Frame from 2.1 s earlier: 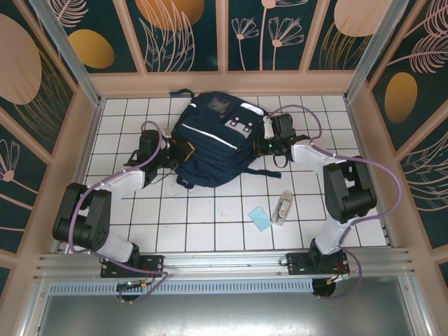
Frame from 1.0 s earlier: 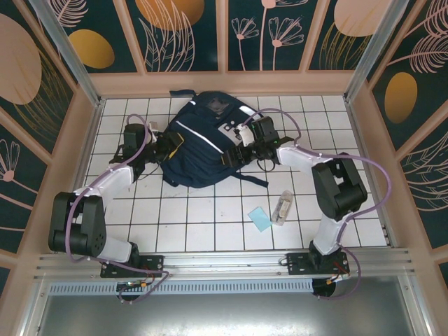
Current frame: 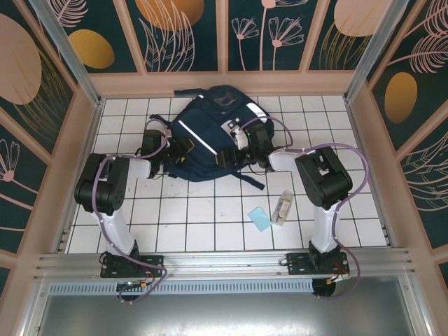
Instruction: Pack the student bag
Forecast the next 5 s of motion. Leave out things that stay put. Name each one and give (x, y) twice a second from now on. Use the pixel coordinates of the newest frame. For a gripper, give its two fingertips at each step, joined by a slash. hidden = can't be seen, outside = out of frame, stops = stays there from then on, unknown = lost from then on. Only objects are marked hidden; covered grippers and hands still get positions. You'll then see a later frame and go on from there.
navy blue backpack: (219, 133) (221, 134) (225, 135) (228, 136) (230, 136) (230, 136) (230, 136) (228, 136) stops
robot's left gripper: (189, 153)/(194, 146) (189, 152)/(193, 144) (193, 150)/(197, 142) (199, 153)/(203, 144) (179, 152)/(193, 147) (193, 147)/(206, 149) (211, 158)/(221, 164) (210, 162)/(219, 167) (207, 163)/(216, 168) (205, 167)/(212, 171) (210, 169)/(210, 170)
robot's right gripper: (217, 159)/(230, 155) (209, 163)/(222, 162) (196, 176)/(208, 174) (191, 174)/(202, 173) (229, 155)/(242, 159) (233, 152)/(244, 160) (233, 149)/(242, 157) (233, 149)/(240, 157) stops

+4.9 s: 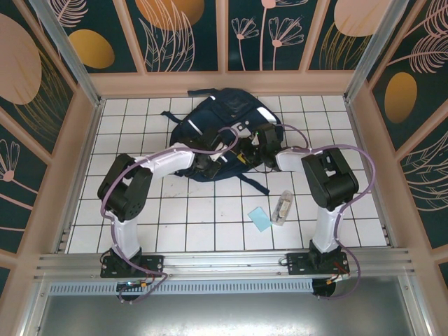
navy blue backpack: (226, 134) (225, 135) (227, 137) (230, 139) (220, 153) (221, 149) (217, 147) (216, 147) (214, 143) (222, 139) (222, 139)
robot's left gripper: (210, 169)/(210, 170) (215, 169)/(215, 169) (206, 167)/(206, 167) (206, 162)/(206, 162) (239, 170)/(239, 170) (248, 160)/(249, 160) (244, 165)/(244, 165) (225, 173)/(225, 173) (199, 169)/(199, 169) (171, 156)/(195, 154) (211, 135)/(234, 142)
robot's right gripper: (231, 148)/(238, 156) (235, 152)/(235, 152) (242, 151)/(242, 151) (252, 144)/(252, 144) (257, 124)/(267, 130) (262, 145)/(271, 154) (257, 151)/(257, 151) (258, 151)/(258, 152) (257, 149)/(257, 149) (259, 136)/(269, 143) (287, 128)/(304, 140)

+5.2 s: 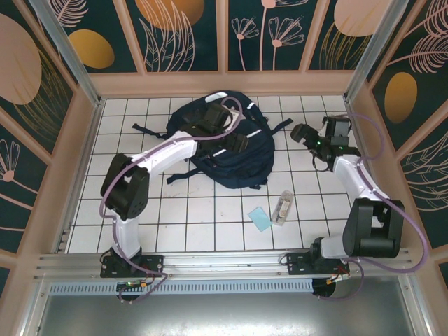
clear plastic stationery case: (282, 208) (282, 208) (282, 208) (282, 208) (282, 208) (282, 208) (283, 193) (267, 142) (246, 134) (242, 133) (240, 135)
robot's left gripper: (224, 134)/(242, 142) (237, 148)/(246, 155) (242, 147)/(243, 148) (242, 140)/(243, 141) (243, 133)/(243, 133) (243, 130)/(243, 130) (239, 129)/(239, 129) (241, 128)/(241, 128) (240, 128)/(241, 127) stops
robot's right gripper: (295, 133)/(313, 146) (297, 148)/(314, 162) (296, 149)/(309, 160) (293, 157)/(305, 167) (275, 183)/(294, 193) (278, 201)/(293, 208) (282, 184)/(291, 189) (266, 133)/(274, 138) (245, 126)/(251, 133) (246, 121)/(258, 133) (251, 173)/(269, 178)

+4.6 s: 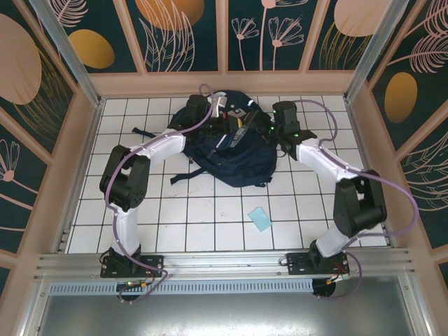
light blue sticky note pad: (260, 219) (260, 219) (260, 219) (260, 219) (263, 207) (268, 162) (252, 139) (246, 138) (246, 139) hidden hidden
robot's left gripper: (240, 124)/(241, 124) (241, 125)/(241, 125) (240, 127)/(241, 127) (240, 128)/(241, 128) (241, 128)/(241, 128) (240, 127)/(241, 127) (241, 126)/(241, 126) (241, 125)/(241, 125) (242, 127)/(242, 127) (242, 124)/(242, 124) (240, 117)/(251, 112)
robot's right gripper: (249, 120)/(262, 131) (249, 189)/(267, 191) (251, 225)/(271, 221) (255, 224)/(272, 221) (258, 215)/(270, 214) (261, 160)/(270, 164) (243, 135)/(255, 144) (253, 133)/(262, 140) (242, 139)/(247, 142) (236, 137)/(243, 141) (231, 149)/(243, 153)

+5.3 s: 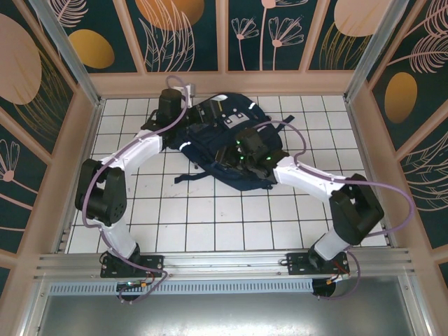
navy blue backpack: (227, 141) (232, 139) (239, 140) (244, 142) (243, 142) (241, 140) (241, 137) (234, 137) (224, 139) (219, 139) (219, 138)
robot's left gripper: (201, 111)/(219, 107) (193, 135)/(210, 130) (209, 156)/(223, 151) (212, 159)/(225, 151) (212, 158)/(225, 151) (210, 158)/(224, 150) (205, 156)/(217, 149) (196, 133)/(207, 127) (184, 131)/(195, 124) (191, 156)/(199, 149) (201, 151)/(201, 151)
robot's right gripper: (220, 158)/(231, 163) (234, 155)/(245, 162) (254, 152)/(267, 159) (251, 170)/(261, 175) (254, 167)/(261, 171) (251, 167)/(256, 169) (260, 164)/(260, 164) (256, 165)/(256, 165) (208, 163)/(208, 163) (199, 162)/(199, 162) (207, 163)/(207, 163)

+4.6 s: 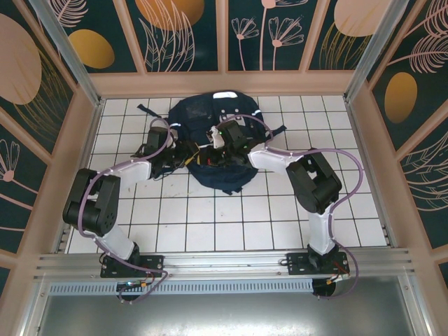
robot's left gripper: (193, 156)/(199, 150) (203, 150)/(203, 150) (202, 149)/(202, 149) (198, 136)/(198, 135) (183, 127)/(197, 115) (180, 141)/(191, 132) (188, 149)/(192, 145) (198, 151)/(198, 151) (200, 148)/(201, 148) (182, 139)/(198, 128) (122, 148)/(148, 140)
robot's right gripper: (198, 162)/(199, 162) (212, 162)/(212, 162) (255, 153)/(255, 153) (249, 157)/(250, 157) (210, 167)/(210, 167) (200, 159)/(200, 159) (195, 163)/(195, 163) (212, 168)/(213, 167) (235, 158)/(236, 158) (247, 144)/(267, 144) (306, 154)/(330, 162)

